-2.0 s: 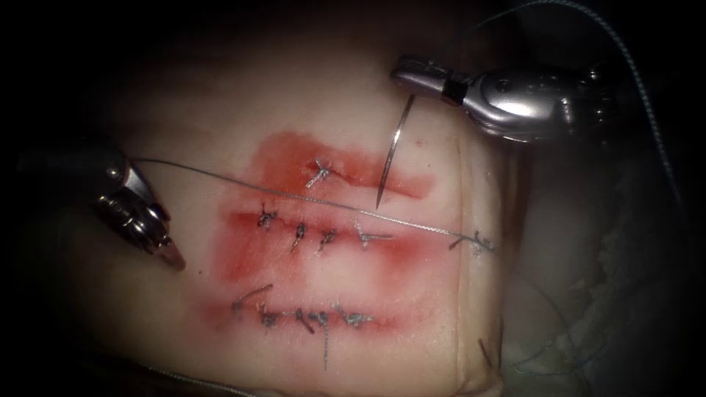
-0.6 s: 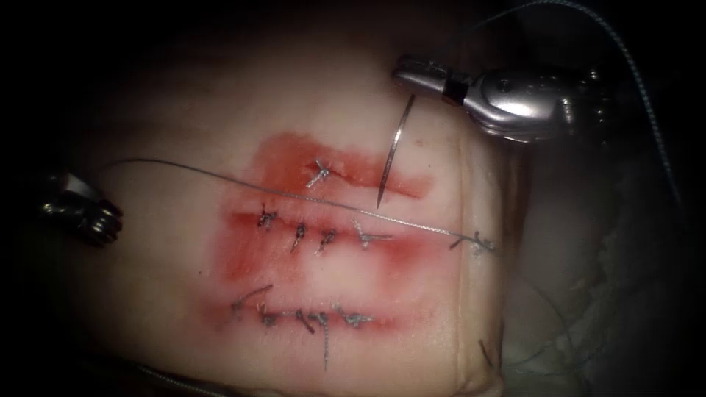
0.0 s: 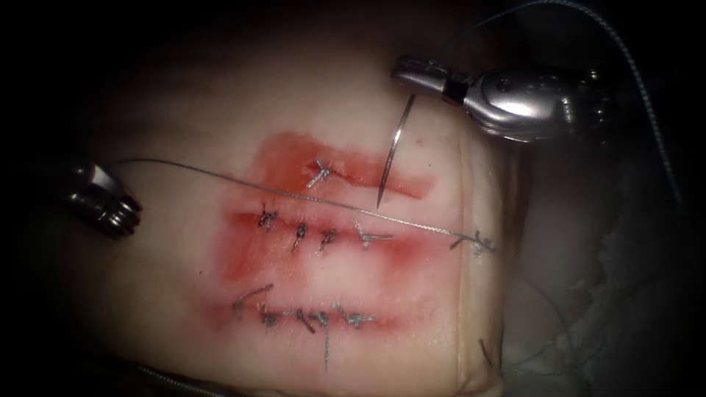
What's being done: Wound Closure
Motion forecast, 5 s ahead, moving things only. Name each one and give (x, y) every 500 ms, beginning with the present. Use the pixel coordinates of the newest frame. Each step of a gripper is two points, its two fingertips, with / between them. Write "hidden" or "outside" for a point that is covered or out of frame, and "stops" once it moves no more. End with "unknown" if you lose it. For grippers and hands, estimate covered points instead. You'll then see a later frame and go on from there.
curved suture needle: (397, 136) (408, 123) (409, 111) (399, 108) (385, 106) (376, 110) (396, 101) (379, 121) (370, 132) (367, 138) (366, 148)
blue-grey suture thread: (494, 249) (494, 251) (494, 251) (494, 251) (493, 247) (495, 242) (499, 236) (497, 234) (496, 231) stops
left gripper: (137, 222)/(131, 230) (214, 203)/(217, 221) (295, 157)/(301, 178) (326, 177)/(328, 189) (352, 198)/(352, 208) (357, 207)/(356, 216) (346, 196)/(346, 205) (352, 199)/(352, 208) (354, 202)/(354, 211) (353, 206)/(353, 215) (349, 208)/(349, 218)
right gripper: (397, 63)/(393, 75) (403, 55)/(399, 68) (402, 45)/(396, 61) (387, 44)/(381, 58) (367, 45)/(362, 59) (351, 52)/(348, 67) (374, 44)/(370, 57) (354, 69)/(351, 84) (342, 83)/(340, 99) (336, 91)/(335, 107) (332, 104)/(331, 120)

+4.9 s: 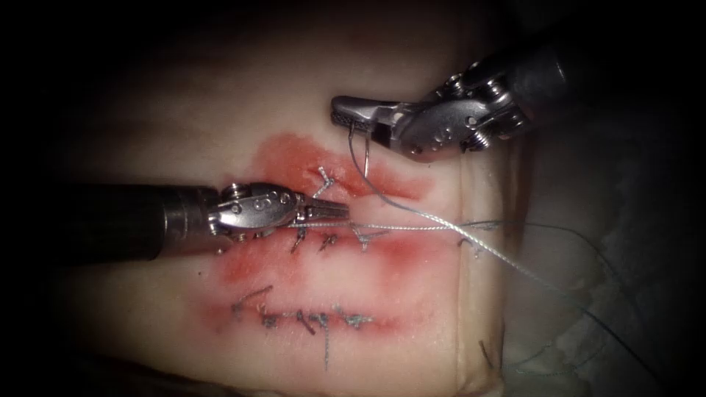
curved suture needle: (366, 147) (367, 145) (379, 124) (373, 140) (367, 156) (360, 161) (357, 163) stops
blue-grey suture thread: (493, 229) (487, 232) (491, 232) (484, 232) (480, 234) (476, 235) stops
left gripper: (349, 207)/(349, 217) (350, 208)/(350, 218) (355, 195)/(355, 204) (364, 206)/(364, 216) (365, 214)/(365, 224) stops
right gripper: (333, 103)/(332, 118) (331, 104)/(330, 120) (340, 80)/(340, 98) (333, 99)/(333, 115) (328, 122)/(329, 137) (323, 136)/(325, 150) (322, 142)/(324, 156) (322, 144)/(324, 158) (322, 146)/(324, 161) stops

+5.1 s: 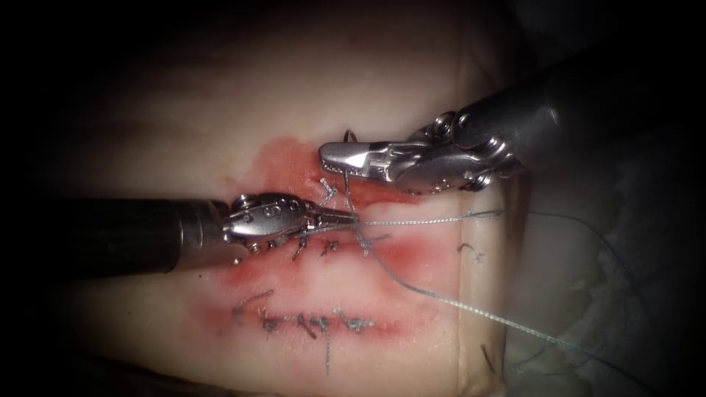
blue-grey suture thread: (474, 236) (474, 232) (474, 232) (474, 233) (474, 234) (479, 232) (483, 229) (485, 227) (491, 216) stops
left gripper: (361, 216)/(361, 225) (360, 217)/(360, 225) (359, 218)/(359, 225) (358, 218)/(358, 226) (357, 218)/(357, 226) (356, 219)/(356, 227) (354, 221)/(354, 228) (352, 222)/(352, 228) (351, 223)/(351, 229) (343, 208)/(342, 243) (327, 201)/(321, 238)
right gripper: (320, 150)/(322, 164) (321, 151)/(323, 165) (322, 150)/(324, 165) (322, 150)/(324, 165) (323, 149)/(324, 164) (328, 136)/(329, 150) (329, 130)/(328, 144) (331, 130)/(329, 144) (338, 117)/(334, 135) (340, 115)/(337, 132) (346, 109)/(342, 125)

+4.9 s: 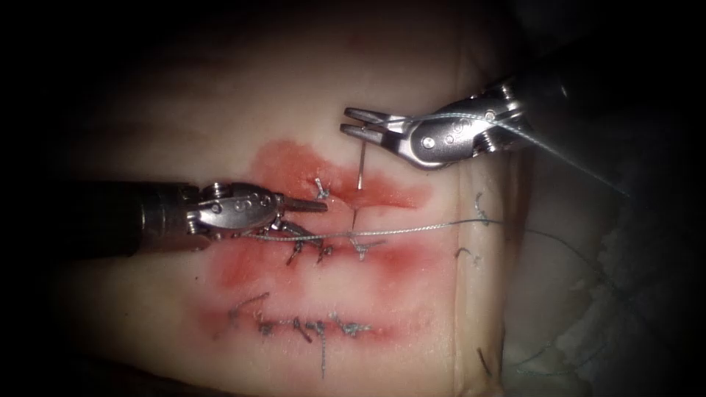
curved suture needle: (361, 178) (363, 168) (359, 168) (357, 158) (355, 157) (352, 177) (350, 198) (303, 196) (227, 179) (174, 196) (125, 172)
blue-grey suture thread: (492, 222) (492, 219) (489, 221) (489, 222) (485, 224) (483, 232) (480, 240) (470, 241) (455, 236) (445, 219) (437, 220)
left gripper: (328, 206)/(321, 240) (327, 182)/(320, 228) (334, 167)/(321, 225) (342, 172)/(327, 225) (359, 191)/(346, 223) (360, 203)/(352, 226) (362, 215)/(358, 230) (317, 185)/(316, 197) (241, 127)/(242, 138) (189, 110)/(190, 120) (94, 83)/(87, 97)
right gripper: (345, 111)/(341, 128) (350, 99)/(344, 116) (352, 98)/(346, 114) (356, 94)/(350, 106) (353, 97)/(347, 108) (370, 90)/(362, 120) (387, 83)/(376, 132) (416, 100)/(405, 157) (452, 133)/(443, 192) (493, 99)/(487, 121) (550, 88)/(546, 99)

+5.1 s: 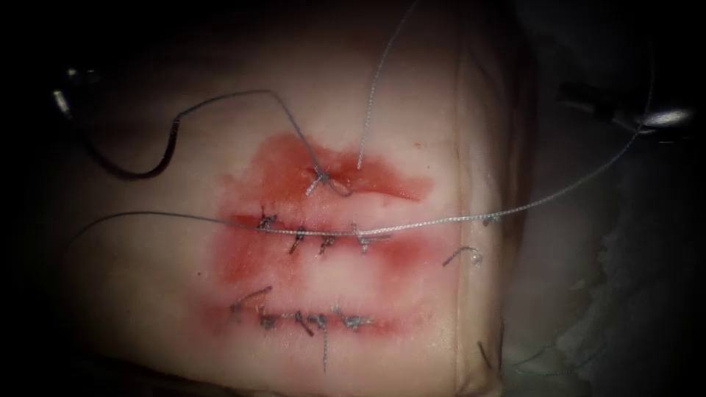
curved suture needle: (115, 164) (224, 140) (289, 138) (340, 189) (354, 207) (364, 185) (389, 122) (382, 116) (382, 116) (383, 116) (388, 124)
blue-grey suture thread: (436, 222) (440, 221) (451, 218) (454, 217) (456, 217) (456, 218) (452, 218) (452, 218) (452, 218) (452, 217) (437, 207)
left gripper: (73, 77)/(64, 92) (218, 152)/(215, 171) (291, 210)/(290, 233) (347, 261)/(346, 278) (350, 259)/(348, 297) (335, 190)/(333, 283) (281, 172)/(280, 181) (334, 192)/(330, 201) (344, 191)/(340, 199) (361, 189)/(356, 197) (368, 178)/(363, 185)
right gripper: (563, 87)/(558, 98) (613, 250)/(623, 278) (498, 128)/(505, 168) (361, 157)/(355, 178) (346, 141)/(341, 156) (363, 119)/(357, 131) (396, 47)/(390, 58) (377, 43)/(372, 57) (379, 43)/(373, 57) (379, 43)/(373, 58) (376, 50)/(371, 67)

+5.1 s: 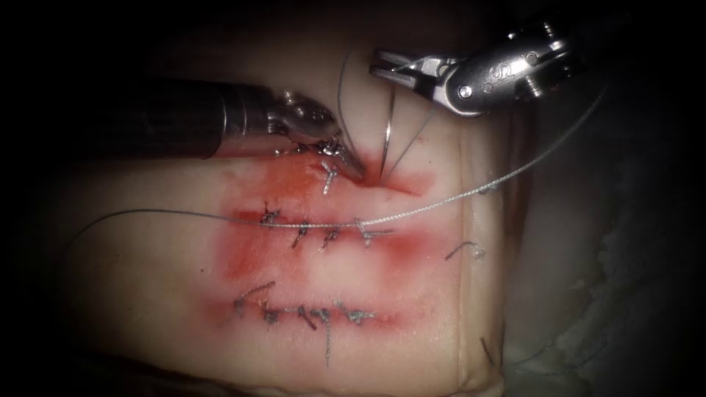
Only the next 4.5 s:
curved suture needle: (389, 126) (385, 135) (381, 141) (377, 147) (373, 154) (368, 164) stops
blue-grey suture thread: (434, 205) (436, 208) (433, 210) (430, 211) (427, 212) (421, 212) (418, 213) (424, 213) stops
left gripper: (368, 175)/(363, 182) (362, 174)/(356, 181) (358, 173)/(352, 180) (355, 173)/(348, 179) stops
right gripper: (375, 52)/(371, 69) (361, 76)/(357, 92) (357, 83)/(353, 99) (353, 90)/(350, 106) (349, 99)/(345, 114) (343, 113)/(340, 128) (339, 122)/(337, 137) (344, 112)/(340, 127) stops

